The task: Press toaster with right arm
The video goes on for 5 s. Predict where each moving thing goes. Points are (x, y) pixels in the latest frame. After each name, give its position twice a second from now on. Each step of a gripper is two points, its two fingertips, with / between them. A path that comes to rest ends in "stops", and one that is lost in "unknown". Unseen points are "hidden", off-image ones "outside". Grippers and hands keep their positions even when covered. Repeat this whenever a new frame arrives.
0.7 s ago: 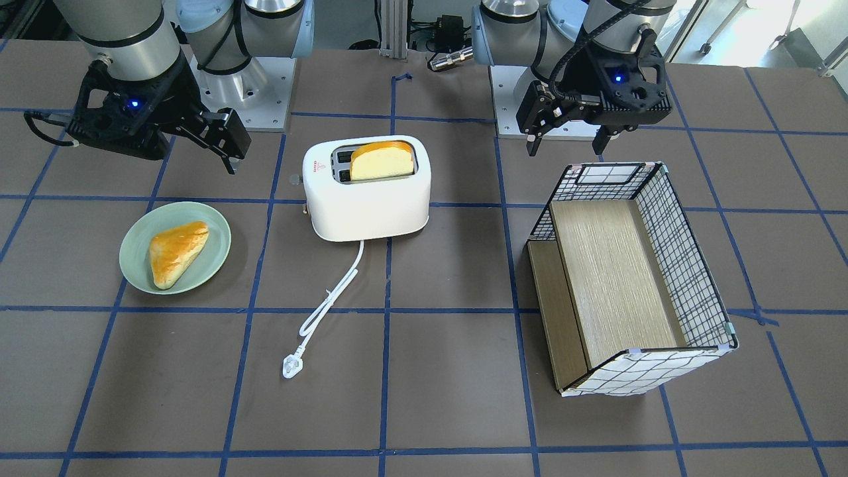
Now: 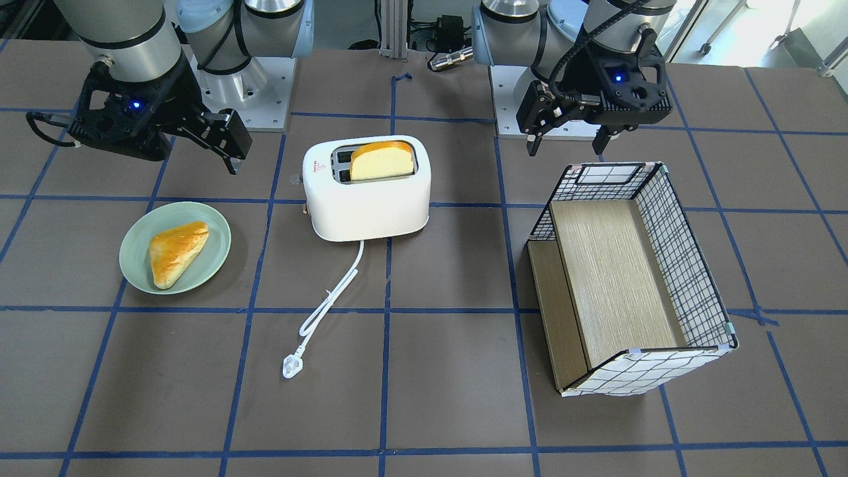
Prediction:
robot's right gripper: (233, 169)/(171, 155) (231, 170)/(169, 156) (227, 172)/(168, 158) (210, 177)/(177, 169) (177, 180)/(177, 180) (189, 187)/(188, 187) (227, 190)/(227, 190) (257, 189)/(257, 189) (279, 180)/(279, 180) (288, 174)/(287, 174) (292, 173)/(292, 173)

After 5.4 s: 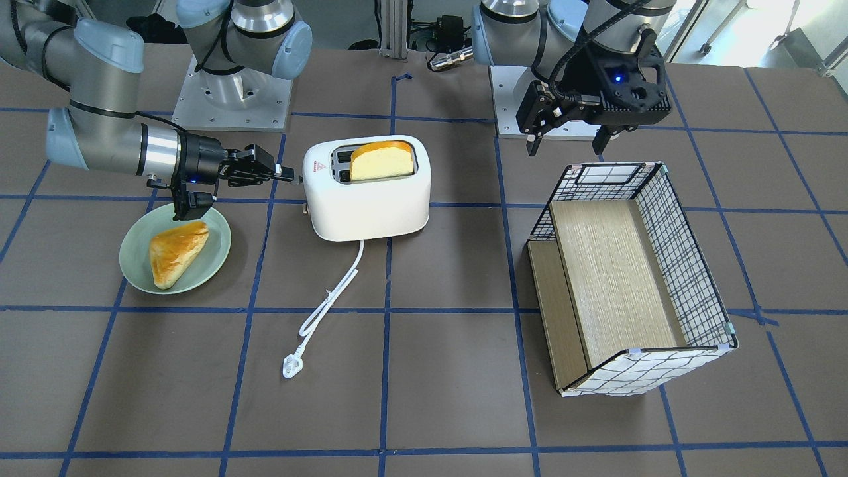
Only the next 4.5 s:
robot's right gripper: (293, 175)/(293, 175) (293, 177)/(293, 177) (293, 181)/(293, 181) (295, 185)/(295, 186) (295, 188)/(295, 188) (283, 183)/(283, 183) (247, 172)/(247, 172) (182, 166)/(157, 162) (175, 174)/(121, 158) (220, 176)/(159, 161)

